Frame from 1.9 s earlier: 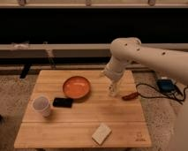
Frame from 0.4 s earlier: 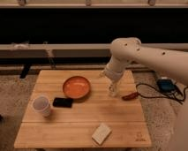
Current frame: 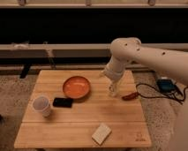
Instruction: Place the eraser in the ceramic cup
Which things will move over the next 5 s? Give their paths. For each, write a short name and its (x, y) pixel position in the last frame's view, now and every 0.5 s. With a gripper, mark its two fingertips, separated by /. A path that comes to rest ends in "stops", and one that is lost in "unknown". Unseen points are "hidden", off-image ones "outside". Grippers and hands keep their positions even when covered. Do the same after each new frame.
robot's right gripper: (115, 93)/(97, 80) (114, 97)/(95, 84) (106, 107)/(86, 95) (89, 103)/(70, 92) (74, 102)/(56, 93) (68, 105)/(51, 97) (65, 106)/(50, 98) (63, 106)/(48, 98) (68, 103)/(56, 94) (74, 104)/(63, 94) (72, 109)/(61, 97)

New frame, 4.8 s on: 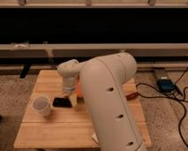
black eraser: (63, 103) (63, 103) (63, 103) (63, 103) (64, 105) (68, 106) (71, 104) (72, 101) (68, 98) (60, 95) (55, 94)
robot's right gripper: (73, 107)/(62, 96) (70, 110)/(60, 97) (69, 109)/(59, 97) (69, 111)/(60, 100) (67, 109)/(63, 104) (68, 106)/(67, 105) (77, 105)/(76, 104) (74, 100)/(74, 99) (71, 97)/(70, 96) (62, 94)/(61, 93) (58, 93)/(57, 92)

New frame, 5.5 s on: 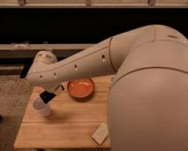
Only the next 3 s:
black eraser: (52, 94) (46, 93) (44, 93) (44, 94) (43, 99) (42, 103) (41, 106)
robot's right gripper: (54, 93)/(53, 92) (49, 93)/(47, 92) (52, 96)/(40, 89) (55, 99)/(35, 89) (56, 99)/(37, 89) (58, 98)/(39, 88) (59, 97)/(39, 86)

